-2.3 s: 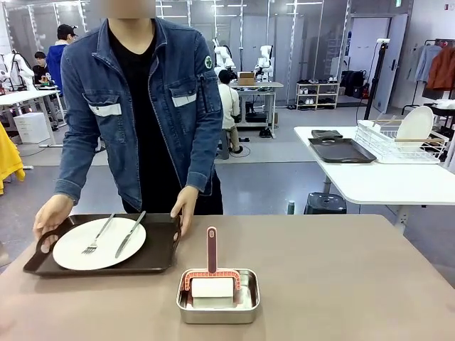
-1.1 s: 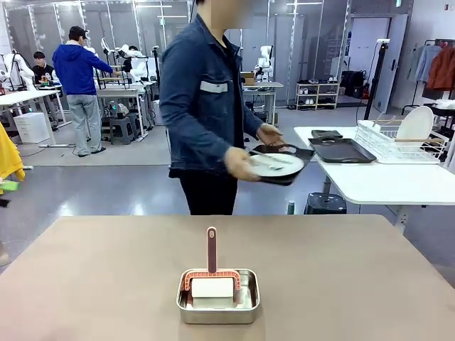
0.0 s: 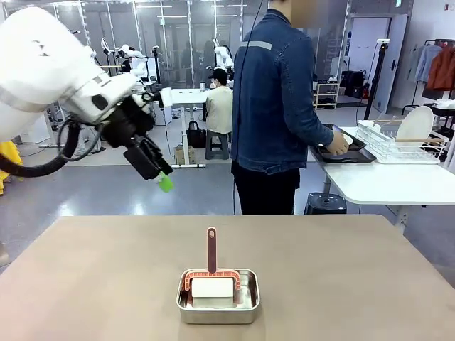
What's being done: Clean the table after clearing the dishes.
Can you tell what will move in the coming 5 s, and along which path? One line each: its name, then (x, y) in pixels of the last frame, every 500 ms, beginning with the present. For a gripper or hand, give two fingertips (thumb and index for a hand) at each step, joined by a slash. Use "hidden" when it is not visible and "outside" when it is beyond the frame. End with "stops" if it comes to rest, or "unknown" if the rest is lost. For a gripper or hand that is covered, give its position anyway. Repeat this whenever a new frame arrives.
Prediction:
pink lint roller: (212, 271) (212, 271) (212, 271) (212, 271) (212, 271) (212, 271) (212, 271) (212, 271) (212, 271) (206, 253) (201, 235)
black serving tray: (337, 141) (341, 147) stops
white plate: (332, 140) (339, 146) (341, 150) stops
metal fork: (329, 141) (336, 148) (337, 149) (338, 149) (338, 149) (338, 149) (337, 136) (336, 123) (335, 110) (339, 111) (342, 112)
metal table knife: (330, 137) (336, 143) stops
dark gray cloth: hidden hidden (326, 134) (326, 134) (326, 134) (314, 134) (321, 128) (328, 122) (336, 116) (329, 118) (322, 119)
hand on the left: (347, 143)/(346, 152) (350, 148)/(348, 156) (349, 146)/(347, 153) (324, 155)/(321, 163) (336, 144)/(331, 150) (342, 147)/(337, 152) (339, 135)/(336, 141) (337, 123)/(334, 130) (334, 112)/(333, 119) (337, 112)/(335, 119) (339, 113)/(338, 119)
hand on the right: outside outside outside (313, 129)/(319, 130) outside (305, 131)/(310, 134) (313, 123)/(318, 126) (320, 115)/(327, 118) (328, 107)/(335, 110) outside outside
robot's left gripper: (170, 189)/(171, 173) (182, 193)/(189, 174) (182, 193)/(188, 175) (188, 207)/(193, 189) (198, 218)/(201, 202) (209, 230)/(212, 214) (211, 246)/(215, 233) (209, 260)/(212, 247) (213, 259)/(215, 253) (213, 258)/(214, 255) (209, 246)/(209, 244)

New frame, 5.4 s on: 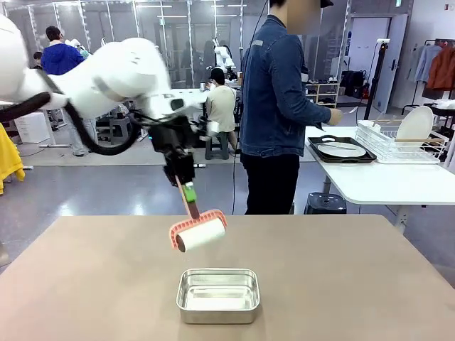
pink lint roller: (196, 221) (181, 226) (180, 228) (171, 232) (162, 241) (143, 247) (124, 252) (81, 255) (45, 249) (35, 236) (32, 228)
metal fork: (346, 113) (366, 116) (370, 126) stops
metal table knife: (337, 146) (337, 146) (337, 146) (337, 146) (328, 138) (330, 130) (332, 122) (340, 116) (333, 122) (353, 111) (370, 110)
dark gray cloth: (316, 121) (311, 114) (310, 115) hidden hidden hidden (340, 124) (339, 119) (337, 122) (327, 120) (318, 117)
hand on the left: (341, 113)/(340, 119) (366, 109)/(365, 116) (364, 122)/(360, 129) (337, 144)/(331, 150) (338, 134)/(332, 140) (333, 128)/(328, 135) (327, 123)/(324, 130) (338, 117)/(335, 124) (331, 120)/(329, 127) (350, 113)/(349, 120) (369, 112)/(367, 118)
hand on the right: outside outside outside outside outside outside (343, 115)/(347, 119) (333, 112)/(339, 116) (333, 114)/(340, 117) outside outside
robot's left gripper: (193, 203)/(191, 204) (170, 208)/(167, 210) (171, 209)/(168, 211) (163, 214)/(159, 216) (153, 226)/(149, 229) (149, 240)/(144, 243) (121, 240)/(117, 245) (70, 242)/(66, 245) (27, 237)/(22, 240) (9, 205)/(5, 209) (16, 216)/(12, 220)

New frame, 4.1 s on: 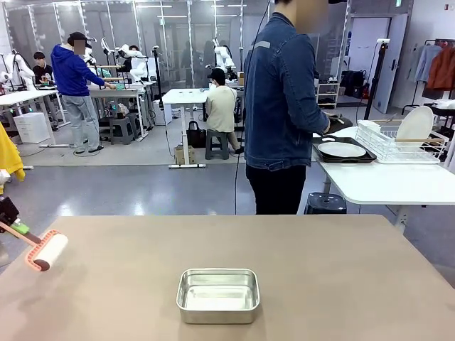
pink lint roller: (38, 247) (34, 234) (32, 228) (59, 222) (105, 213) (159, 214) (210, 243) (217, 258) (217, 263) (217, 267) (221, 269)
white plate: (341, 150) (341, 150) (341, 150) (340, 148) (337, 144) (335, 138) (350, 131) (345, 126) (361, 117) (385, 106) (402, 115)
metal table knife: (331, 124) (359, 108) (370, 114) (371, 124) (371, 126) stops
dark gray cloth: (336, 124) (325, 119) (318, 117) (317, 124) (318, 134) (329, 127) (337, 121) (343, 117) (337, 117) (328, 118) hidden
hand on the left: (329, 121)/(327, 129) (356, 111)/(354, 118) (371, 114)/(369, 121) (367, 126)/(364, 133) (356, 137)/(353, 144) (344, 137)/(340, 144) (348, 128)/(346, 134) (344, 121)/(342, 129) (361, 112)/(358, 121) (385, 103)/(381, 112) (409, 103)/(404, 114)
robot's left gripper: (23, 232)/(19, 235) (9, 206)/(5, 209) (16, 215)/(12, 219) (16, 213)/(13, 216) (78, 191)/(77, 191) (153, 194)/(154, 191) (213, 224)/(215, 219) (214, 242)/(215, 238) (215, 241)/(216, 237) (212, 256)/(213, 252) (223, 255)/(223, 251)

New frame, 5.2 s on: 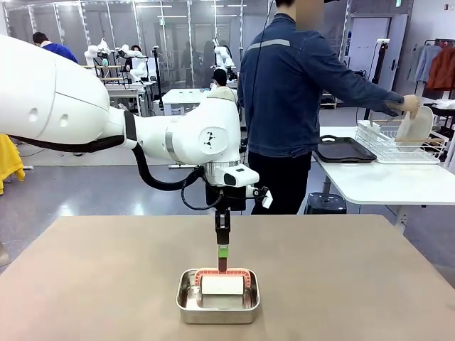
hand on the left: (418, 105)/(414, 118) (422, 112)/(420, 121) (329, 154)/(333, 161) (284, 174)/(292, 179) (286, 173)/(294, 177) (285, 173)/(293, 177) (264, 182)/(260, 186) (214, 196)/(209, 201) (189, 201)/(187, 207) (192, 203)/(190, 208) (181, 207)/(179, 213)
hand on the right: outside outside (318, 134)/(325, 133) (314, 135)/(320, 133) outside outside (287, 166)/(290, 170) (275, 178)/(276, 184) (270, 197)/(271, 203) (271, 208)/(271, 215) (264, 210)/(266, 216)
robot's left gripper: (224, 256)/(224, 253) (221, 254)/(221, 248) (217, 250)/(219, 237) (217, 249)/(219, 235) (217, 250)/(219, 236) (208, 219)/(206, 213) (148, 169)/(151, 181) (75, 181)/(83, 198) (18, 196)/(26, 217) (10, 198)/(18, 219) (10, 199)/(18, 220)

